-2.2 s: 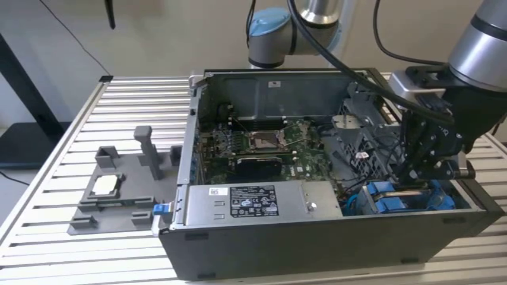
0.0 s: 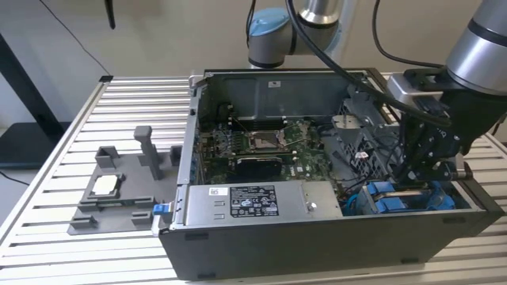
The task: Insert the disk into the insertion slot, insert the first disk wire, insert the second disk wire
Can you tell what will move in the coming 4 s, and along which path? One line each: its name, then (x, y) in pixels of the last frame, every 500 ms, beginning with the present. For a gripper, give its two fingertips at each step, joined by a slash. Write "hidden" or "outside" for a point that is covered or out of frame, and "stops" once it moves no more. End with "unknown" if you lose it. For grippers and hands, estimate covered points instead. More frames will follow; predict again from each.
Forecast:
black disk cable connector: (396, 188) (397, 186) (399, 184) (400, 182) (402, 180) (405, 176) (407, 173) stops
gripper: (400, 178)/(402, 181) (400, 179)/(401, 182) (399, 178)/(402, 183) (400, 175)/(404, 182) (404, 168)/(408, 176) (408, 163)/(412, 170) (411, 157)/(416, 165) (414, 154)/(418, 161) (414, 154)/(419, 161)

